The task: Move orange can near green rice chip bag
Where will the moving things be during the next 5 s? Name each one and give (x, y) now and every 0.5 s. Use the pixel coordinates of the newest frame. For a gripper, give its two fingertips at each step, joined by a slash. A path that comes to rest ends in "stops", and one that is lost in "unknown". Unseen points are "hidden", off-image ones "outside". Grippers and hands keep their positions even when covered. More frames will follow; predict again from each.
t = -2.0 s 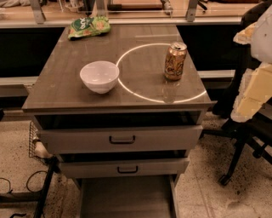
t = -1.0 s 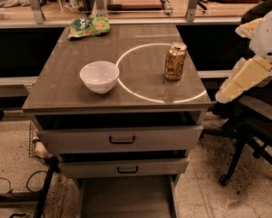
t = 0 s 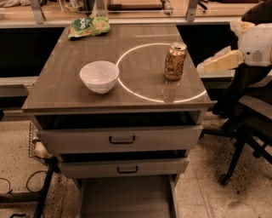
orange can: (175, 61) (175, 61) (175, 61) (175, 61) (175, 61) (174, 61) (171, 60) (170, 60) (164, 53) (153, 43) (139, 30)
robot gripper: (200, 69)/(233, 24) (190, 69)/(220, 32) (179, 70)/(206, 38) (173, 71)/(197, 41) (167, 72)/(190, 42) (162, 66)/(179, 46) (162, 62)/(175, 49) (162, 61)/(173, 49) (156, 54)/(167, 44) (146, 43)/(156, 36) (132, 29)/(141, 24)

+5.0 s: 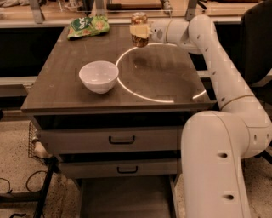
orange can: (139, 30) (142, 25) (140, 20) (135, 15) (130, 10) (122, 17) (123, 17) (124, 18) (128, 19) (126, 20) (125, 21)
robot gripper: (132, 29)/(141, 24) (134, 25)/(143, 18) (131, 20)/(141, 14) (126, 14)/(137, 9) (122, 9)/(133, 5) (111, 16)/(124, 11) (113, 15)/(126, 10) (115, 17)/(127, 12) (119, 17)/(130, 13) (117, 19)/(128, 14) (116, 20)/(128, 15)

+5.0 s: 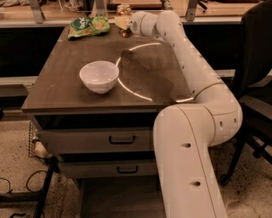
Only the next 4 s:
orange can: (125, 21) (123, 21) (122, 22) (121, 24) (120, 25) (120, 26) stops
robot gripper: (116, 20)/(128, 15) (114, 21)/(126, 16) (113, 21)/(125, 17) (112, 22)/(124, 18) (111, 23)/(123, 19) (111, 24)/(123, 20) stops

